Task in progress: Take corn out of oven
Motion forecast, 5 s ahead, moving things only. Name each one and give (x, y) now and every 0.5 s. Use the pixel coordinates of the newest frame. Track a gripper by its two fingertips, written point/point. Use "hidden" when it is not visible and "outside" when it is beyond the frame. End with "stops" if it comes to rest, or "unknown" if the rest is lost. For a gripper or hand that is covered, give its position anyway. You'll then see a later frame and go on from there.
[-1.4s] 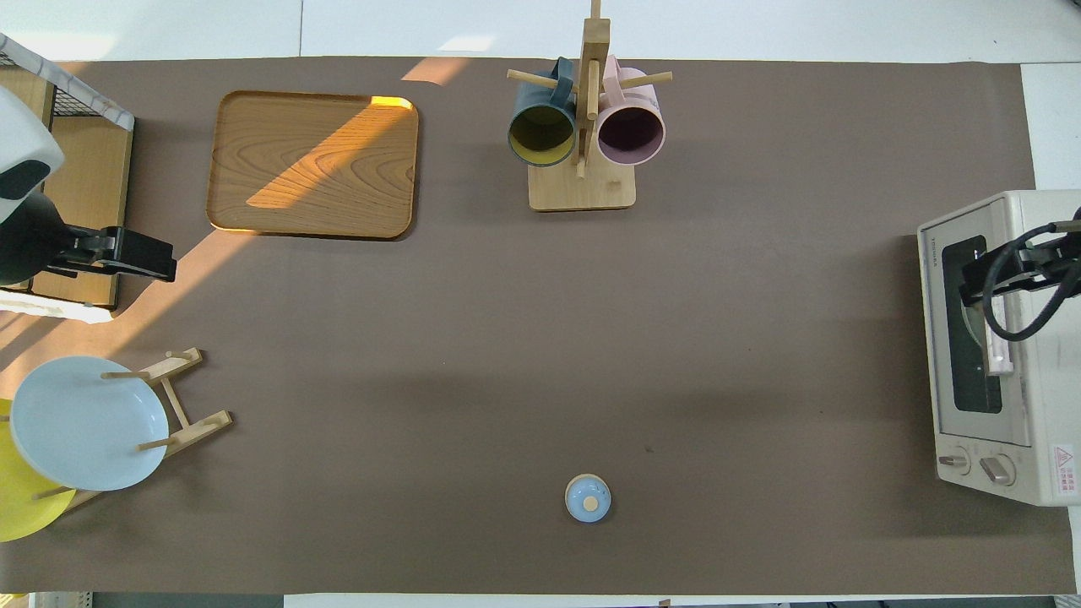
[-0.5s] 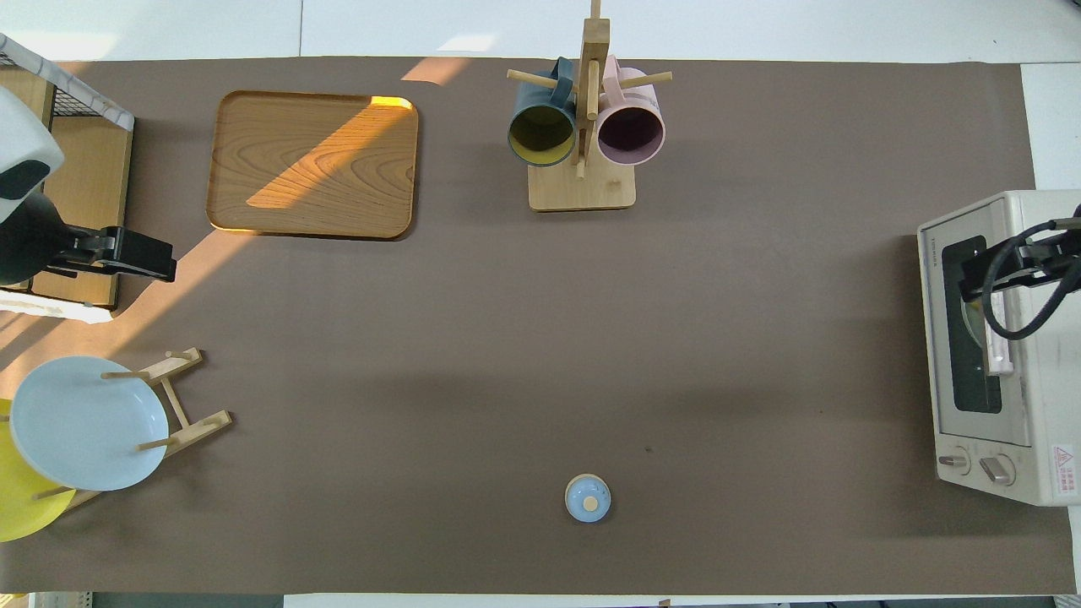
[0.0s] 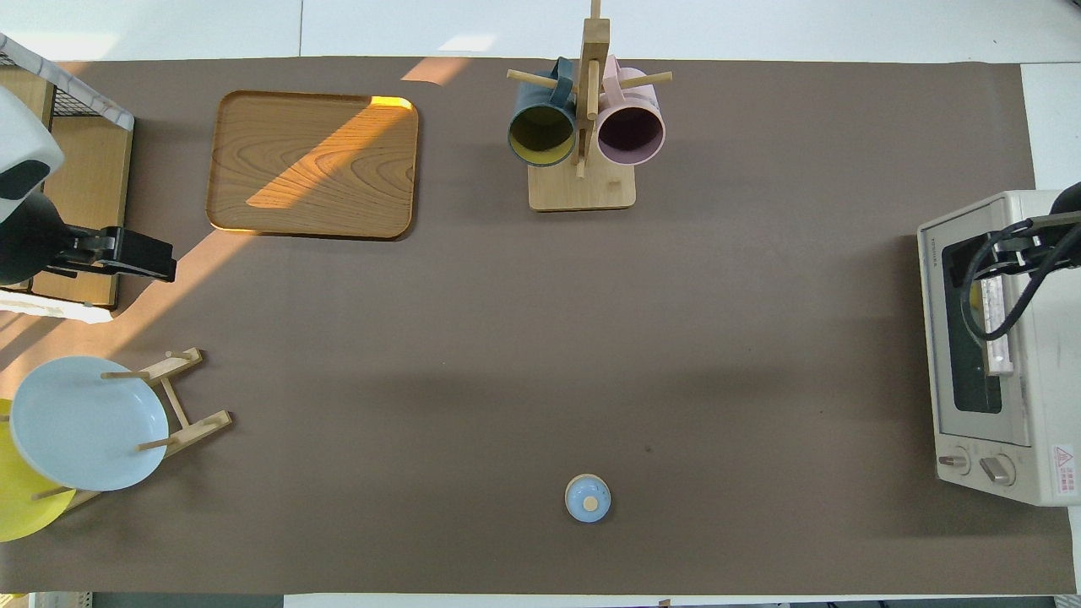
toaster oven door: (973, 324) (973, 324) (973, 324) (973, 324) (968, 324) (946, 325) (902, 327) (878, 330) stops
robot's right gripper: (1031, 267)/(958, 277) (990, 286)/(986, 287) (985, 297)/(985, 297) (999, 300)/(998, 300) (996, 300)/(995, 300) (948, 301)/(947, 301) (850, 306)/(849, 306) (806, 311)/(805, 311) (801, 302)/(800, 302) (846, 265)/(818, 270) (917, 280)/(874, 285)

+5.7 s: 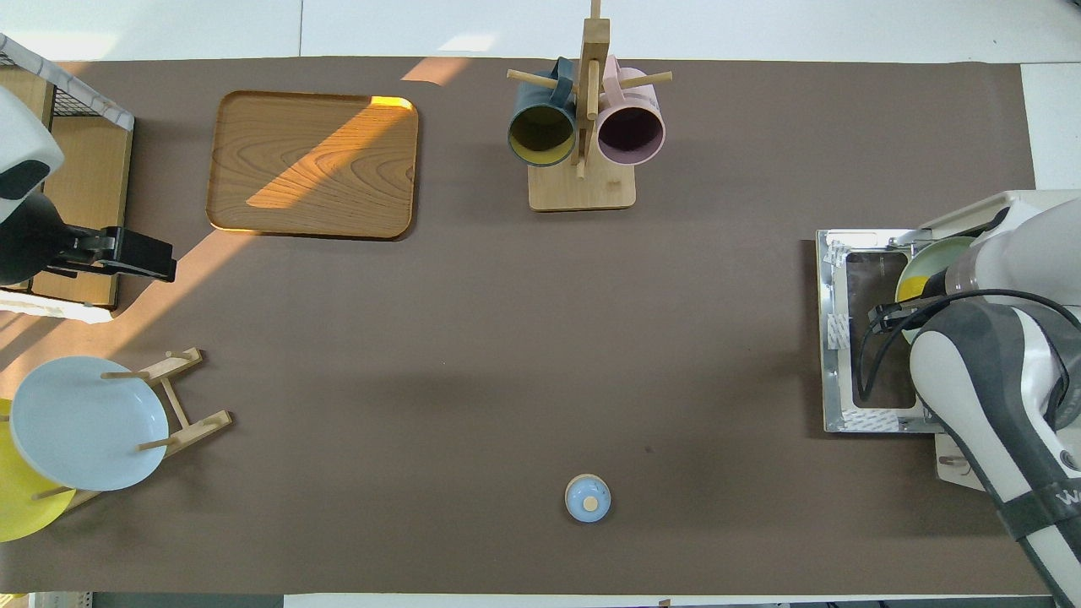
pale green plate: (958, 301) (958, 301) (956, 301) (944, 306) (926, 302) hidden (654, 306) (581, 326) stops
yellow corn cob: (954, 306) (954, 306) (954, 306) (945, 307) (927, 304) hidden (674, 304) (603, 318) (592, 321) stops
robot's left gripper: (164, 268)/(70, 265) (164, 268)/(70, 265) (164, 268)/(70, 265) (164, 268)/(70, 265) (164, 268)/(70, 265) (164, 268)/(70, 265) (164, 268)/(70, 265) (166, 268)/(73, 265) (167, 269)/(74, 266) (269, 285)/(182, 304) (447, 301)/(377, 334)
robot's right gripper: (914, 320)/(877, 327) (912, 332)/(889, 337) (907, 334)/(884, 339) (904, 339)/(902, 340) (839, 328)/(837, 328) (726, 310)/(724, 310) (580, 325)/(578, 325) (522, 332)/(520, 332) (558, 300)/(533, 299) (726, 281)/(715, 281) (785, 316)/(784, 316)

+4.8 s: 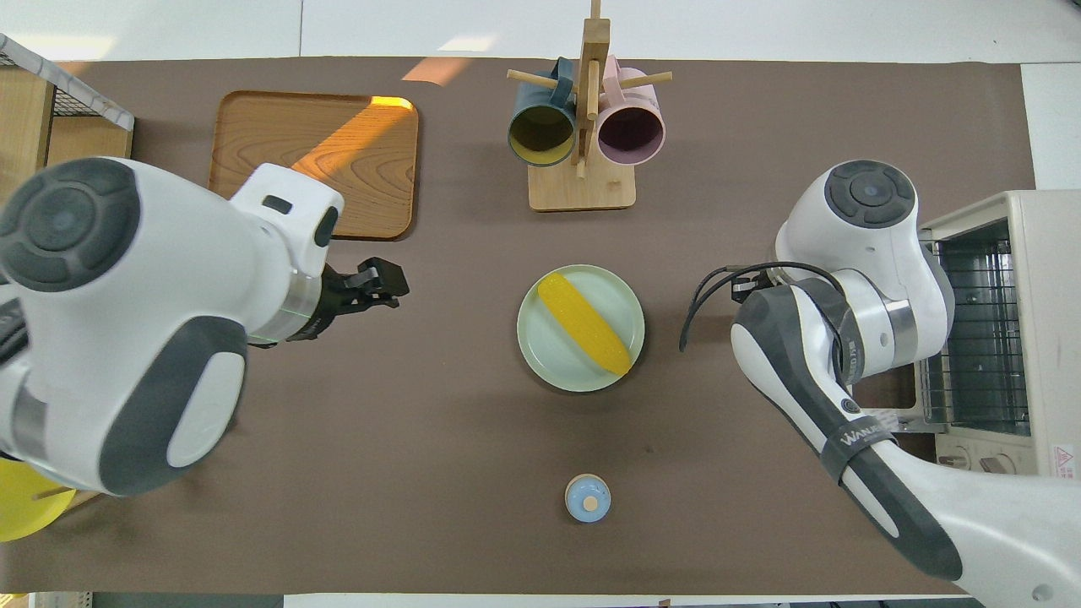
toaster oven door: (875, 331) (875, 331) (875, 331) (877, 331) (933, 325) (967, 324) stops
yellow corn cob: (584, 324) (584, 324) (584, 324) (584, 324) (584, 324) (589, 319) (553, 293) (422, 235) (338, 183) (318, 153) (320, 150)
robot's left gripper: (385, 294)/(309, 324) (556, 303)/(501, 345) (606, 295)/(568, 343) (594, 280)/(560, 330) (586, 286)/(554, 336) (580, 295)/(562, 323) (558, 267)/(538, 295) (420, 198)/(389, 219) (329, 158)/(297, 171) (327, 134)/(295, 141) (334, 132)/(300, 136)
robot's right gripper: (765, 309)/(764, 309) (802, 323)/(802, 323) (809, 326)/(809, 326) (813, 326)/(813, 326) (910, 316)/(909, 316) (996, 312)/(995, 313) (1014, 309)/(992, 314) outside/(1000, 294) stops

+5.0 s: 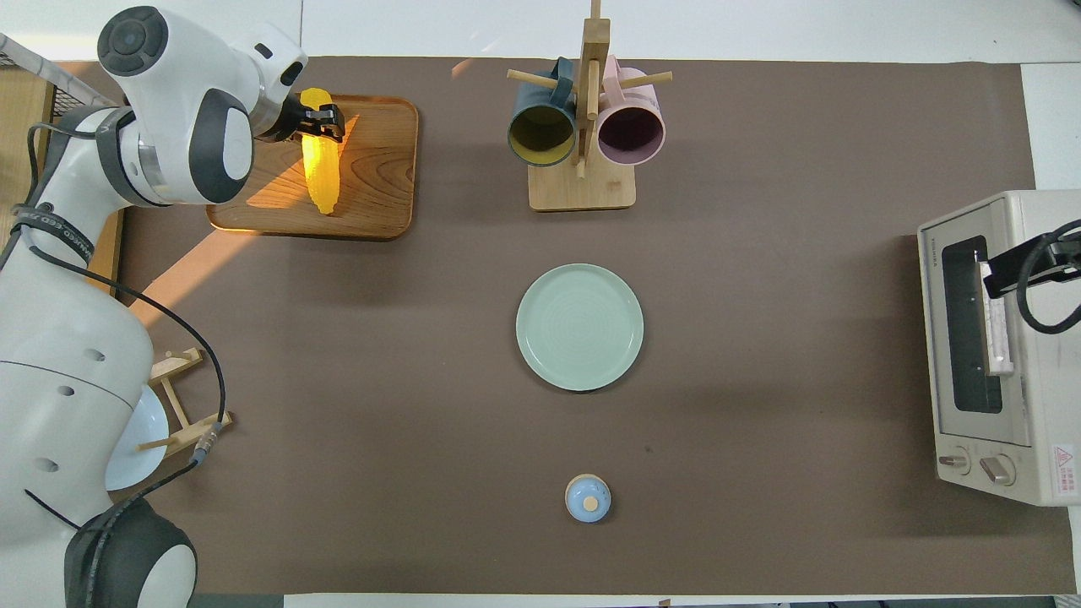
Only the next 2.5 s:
robot's left gripper: (333, 132)/(301, 136) (329, 119)/(272, 126) (274, 124)/(207, 133) (176, 183)/(87, 189) (160, 271)/(66, 276) (175, 285)/(85, 290)

